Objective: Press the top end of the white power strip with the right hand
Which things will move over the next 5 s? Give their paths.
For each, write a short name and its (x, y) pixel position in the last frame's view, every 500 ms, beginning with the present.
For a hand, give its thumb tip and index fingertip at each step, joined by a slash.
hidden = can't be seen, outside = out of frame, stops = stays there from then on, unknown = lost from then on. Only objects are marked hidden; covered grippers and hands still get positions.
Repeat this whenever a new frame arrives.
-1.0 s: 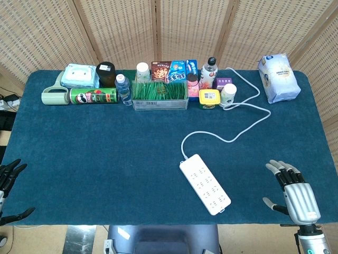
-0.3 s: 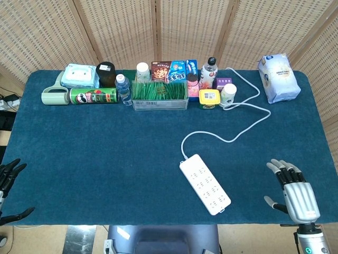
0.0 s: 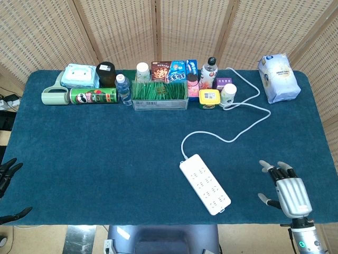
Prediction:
right robot hand: (259, 195)/(260, 162) (234, 183)/(221, 159) (208, 180)/(195, 163) (202, 180)/(190, 165) (203, 180)/(191, 165) (204, 180)/(193, 165) (202, 179)/(191, 164) (201, 180)/(190, 166) (203, 171)/(191, 152) (231, 186)/(222, 152) (256, 197)/(253, 163)

